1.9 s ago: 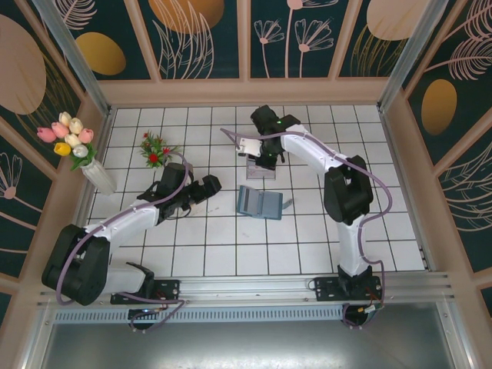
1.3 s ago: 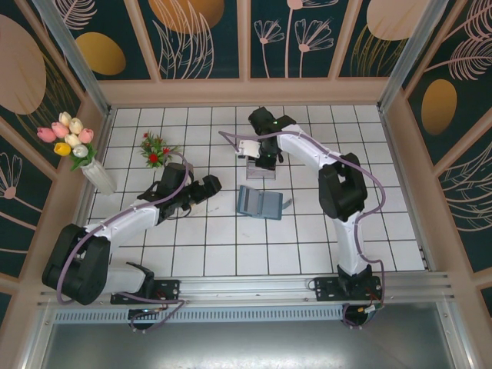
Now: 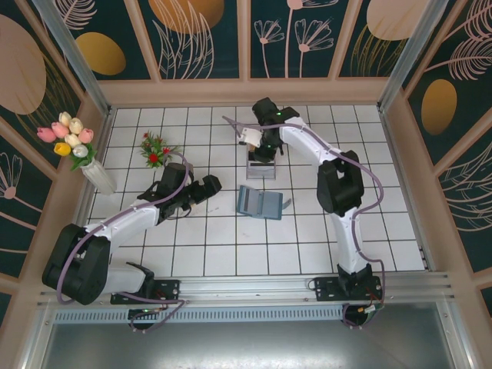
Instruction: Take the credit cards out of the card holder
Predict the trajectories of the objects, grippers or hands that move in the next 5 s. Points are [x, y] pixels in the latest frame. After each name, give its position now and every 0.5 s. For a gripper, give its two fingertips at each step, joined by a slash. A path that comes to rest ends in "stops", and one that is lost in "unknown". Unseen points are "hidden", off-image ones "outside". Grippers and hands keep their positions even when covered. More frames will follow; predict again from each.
robot's left gripper: [198, 198]/[218, 186] [202, 197]/[221, 188] [221, 202]/[236, 196] [235, 203]/[241, 200] [239, 201]/[242, 199] [243, 200]/[245, 199] stops
robot's right gripper: [261, 159]/[262, 153] [268, 142]/[275, 138] [273, 176]/[284, 180] [259, 186]/[270, 191] [259, 193]/[270, 197] [250, 196]/[261, 200] [249, 195]/[259, 198] [253, 196]/[263, 200] [251, 195]/[262, 198] [252, 196]/[263, 199] [253, 190]/[265, 194]

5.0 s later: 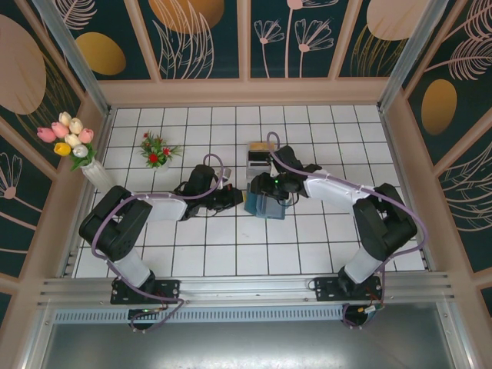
blue card holder: [265, 203] [265, 203] [265, 203] [264, 203] [275, 201] [289, 199] [296, 199] [296, 200] [294, 201] [295, 201] [289, 202]
robot's left gripper: [244, 200]/[245, 199] [244, 200]/[245, 199] [242, 201]/[243, 201] [242, 201]/[243, 201] [242, 201]/[243, 201] [242, 199]/[244, 198] [241, 199]/[245, 198] [241, 199]/[245, 197] [261, 195]/[270, 192] [277, 191]/[284, 189] [275, 192]/[275, 192]
robot's right gripper: [253, 190]/[265, 194] [258, 193]/[268, 196] [253, 194]/[260, 196] [254, 197]/[259, 198] [264, 198]/[270, 199] [274, 197]/[282, 198] [286, 196]/[293, 196] [292, 199]/[306, 201] stops

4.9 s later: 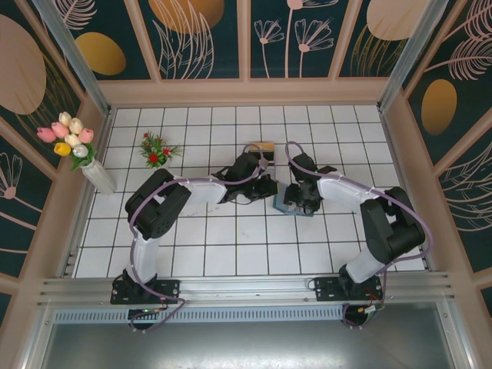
blue card holder: [294, 201] [267, 205] [256, 208] [255, 208] [255, 208] [255, 208] [256, 208] [254, 208] stops
white credit card: [298, 201] [269, 206] [260, 207] stops
robot's left gripper: [277, 192]/[278, 191] [251, 197]/[251, 197] [233, 202]/[237, 200] [229, 193]/[232, 192] [242, 202]/[242, 202] [245, 203]/[245, 203] [254, 198]/[258, 196] [249, 206]/[253, 204] stops
robot's right gripper: [291, 202]/[307, 205] [279, 188]/[292, 192] [252, 192]/[257, 194] [243, 198]/[244, 198] [245, 200]/[245, 200] [264, 198]/[265, 198] [267, 201]/[269, 201] [273, 202]/[275, 203] [273, 204]/[275, 205] [269, 200]/[275, 202] [266, 203]/[273, 205]

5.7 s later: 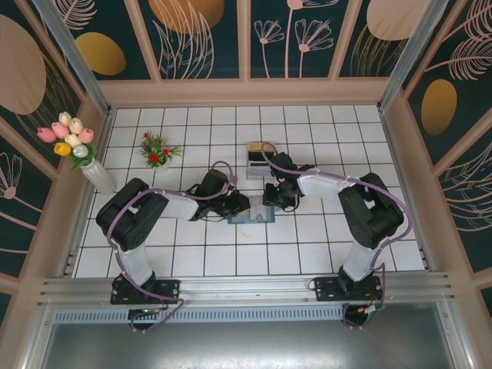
white credit card: [258, 208] [257, 208] [252, 208] [253, 208] [254, 208] [250, 198] [246, 185] [243, 172] [248, 158] [247, 158] [253, 157]
robot's left gripper: [249, 208]/[251, 207] [248, 208]/[248, 208] [243, 208]/[244, 207] [243, 208]/[246, 206] [246, 208]/[248, 207] [240, 201]/[240, 201] [234, 192]/[234, 192] [237, 171]/[237, 171] [240, 159]/[240, 159] [238, 160]/[238, 160] [227, 169]/[233, 161]
robot's right gripper: [267, 204]/[273, 205] [267, 204]/[273, 205] [266, 204]/[273, 205] [265, 205]/[273, 205] [265, 205]/[273, 205] [265, 205]/[273, 205] [261, 189]/[271, 192] [259, 154]/[266, 160] [250, 152]/[254, 158] [250, 154]/[251, 156] [250, 150]/[251, 150]

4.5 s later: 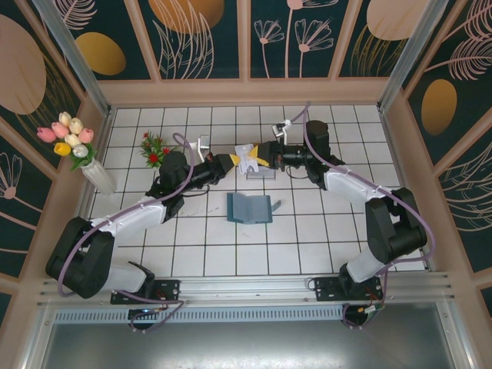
white credit card: [247, 158] [253, 157] [259, 156] [264, 156] [262, 159] [262, 161] [261, 163] [261, 164] stops
robot's left gripper: [238, 160]/[238, 160] [226, 170]/[233, 161] [195, 189]/[209, 173] [195, 191]/[209, 175] [195, 192]/[210, 177] [196, 193]/[210, 177] [196, 193]/[210, 177] [197, 194]/[211, 178] [197, 194]/[211, 178] [196, 194]/[211, 179] [205, 202]/[224, 191]
robot's right gripper: [250, 154]/[251, 156] [250, 149]/[251, 150] [260, 138]/[261, 138] [265, 153]/[266, 153] [262, 158]/[262, 158] [262, 160]/[262, 159] [261, 161]/[261, 160] [262, 164]/[262, 163] [260, 168]/[260, 163] [262, 153]/[264, 148] [270, 157]/[277, 154]

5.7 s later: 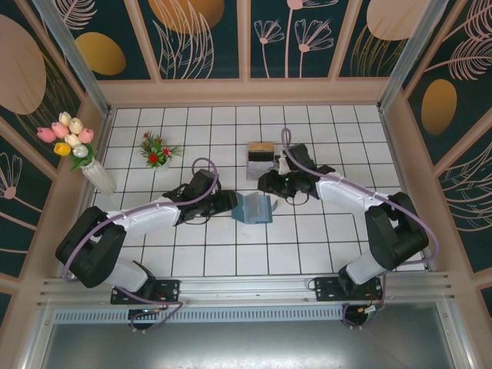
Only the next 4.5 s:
robot's left gripper: [220, 206]/[234, 202] [220, 207]/[229, 204] [221, 209]/[227, 207] [222, 209]/[227, 207] [223, 208]/[227, 207] [224, 207]/[227, 207] [216, 205]/[223, 202] [220, 199]/[229, 196] [224, 203]/[231, 200] [229, 205]/[235, 203]
robot's right gripper: [259, 188]/[267, 190] [255, 201]/[263, 204] [259, 203]/[270, 207] [248, 202]/[257, 207] [239, 199]/[247, 203] stops

